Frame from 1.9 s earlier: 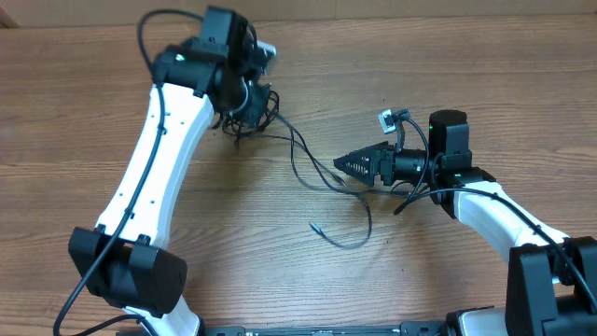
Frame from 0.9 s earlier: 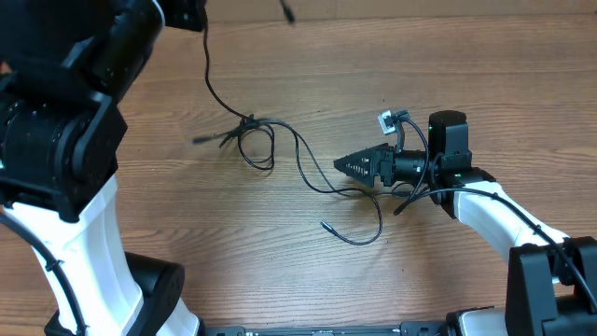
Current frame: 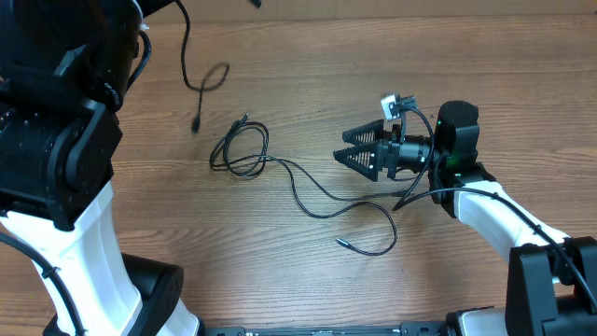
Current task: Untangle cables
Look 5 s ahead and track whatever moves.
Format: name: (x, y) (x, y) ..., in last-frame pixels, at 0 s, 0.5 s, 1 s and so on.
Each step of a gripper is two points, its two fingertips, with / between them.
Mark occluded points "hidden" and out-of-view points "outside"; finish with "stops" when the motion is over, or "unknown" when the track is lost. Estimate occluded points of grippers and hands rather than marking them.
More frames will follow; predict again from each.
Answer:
black cable with black plugs: (198, 67) (232, 99) (272, 100) (309, 103) (314, 99) (318, 95) (372, 86) (445, 74) (438, 60) (442, 60) (497, 68)
robot's left gripper: outside outside outside (277, 9)/(278, 8) (238, 18)/(238, 18) (223, 66)/(238, 50) (219, 78)/(270, 46) stops
robot's right gripper: (337, 154)/(343, 134) (330, 109)/(332, 76) (295, 124)/(294, 80) (284, 113)/(284, 100) (284, 104)/(284, 104) (290, 80)/(290, 80) (389, 12)/(389, 12) (472, 3)/(472, 3) outside (492, 12)/(492, 12) (585, 61)/(585, 61)

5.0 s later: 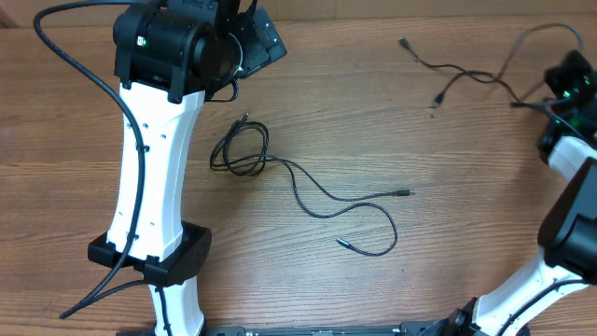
black cable with black plugs: (496, 67) (510, 79) (516, 84) (516, 84) (516, 84) (516, 84) (519, 81) (523, 81) stops
robot's right gripper: (580, 57)/(580, 57) outside (585, 83)/outside (497, 105)/(541, 113) (482, 129)/(522, 143) (487, 111)/(527, 124) (500, 89)/(539, 102) (555, 106)/(593, 126) (551, 81)/(591, 98) (410, 89)/(447, 83) (306, 151)/(334, 126)

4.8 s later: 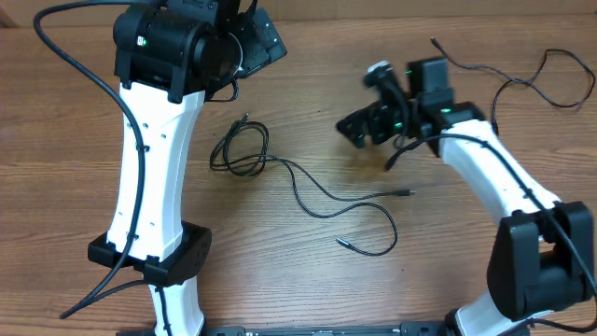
black cable with silver plug: (297, 185) (297, 185) (297, 185) (296, 187) (320, 179) (352, 150) (367, 127) (373, 118) (377, 101) (376, 93) (388, 92)
thin black cable: (287, 164) (287, 164) (287, 164) (287, 165) (302, 163) (323, 150) (331, 148) (337, 143) (339, 139) (334, 149) (328, 154)
robot's left gripper: (219, 78)/(270, 46) (219, 78)/(270, 46) (219, 78)/(270, 46) (219, 78)/(270, 46) (219, 78)/(270, 46) (219, 78)/(270, 46) (219, 78)/(270, 46) (219, 78)/(270, 46) (247, 73)/(302, 68) (258, 77)/(304, 89) (260, 69)/(300, 88)
robot's right gripper: (339, 127)/(370, 108) (285, 175)/(309, 148) (272, 183)/(288, 162) (280, 176)/(280, 175) (305, 155)/(305, 155) (348, 101)/(348, 101) (374, 64)/(374, 64) (382, 49)/(382, 49) (398, 14)/(398, 14) outside outside

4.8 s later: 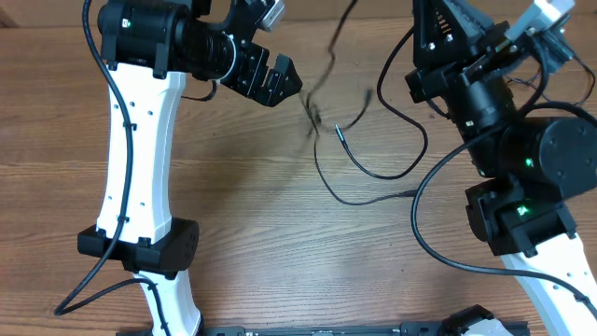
black cable with silver plug: (375, 89) (409, 97) (442, 105) (476, 114) (483, 117) (521, 128) (533, 143) stops
thin black cable: (331, 155) (323, 153) (316, 151) (308, 149) stops
robot's left gripper: (259, 67)/(300, 86) (261, 78)/(300, 96) stops
robot's right gripper: outside outside (545, 0)/(545, 0) (553, 11)/(553, 11) (574, 44)/(574, 44) outside outside outside (573, 165)/outside (562, 202)/outside (523, 221)/(557, 258)

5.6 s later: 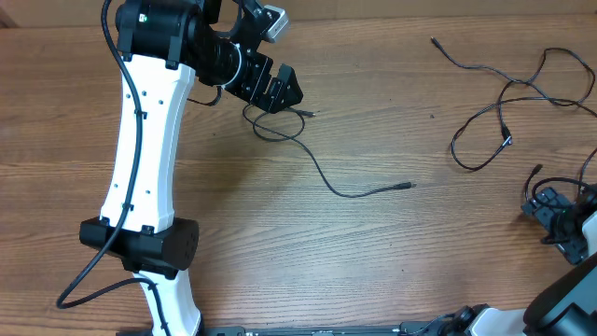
black cable with silver plug: (536, 143) (538, 140) (538, 128) (539, 119) (539, 119) (539, 120) (539, 122) (541, 124) (548, 125) (553, 127) (553, 129)
robot's right gripper: (532, 208)/(565, 244) (534, 200)/(567, 233) (523, 164)/(559, 191) (527, 133)/(560, 158) (520, 118)/(549, 143) (526, 89)/(564, 111) (428, 116)/(468, 123) (415, 141)/(452, 149) (432, 140)/(470, 148) (489, 133)/(525, 150) (444, 113)/(481, 117)

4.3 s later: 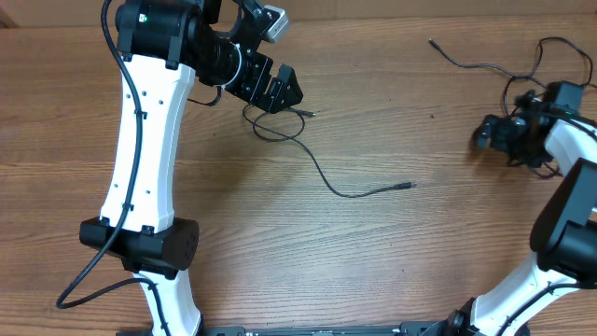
thin black cable: (308, 149) (308, 149) (308, 149) (308, 149) (308, 149) (308, 150) (307, 151) (320, 145) (356, 123) (384, 95) (382, 101)
robot's right gripper: (475, 135)/(513, 149) (467, 130)/(501, 145) (379, 121)/(413, 105) (310, 139)/(335, 110) (286, 144)/(311, 117) (274, 145)/(296, 118) (279, 143)/(285, 135) (286, 143)/(286, 143) (360, 98)/(360, 98) (411, 74)/(411, 74) (401, 77)/(401, 77)

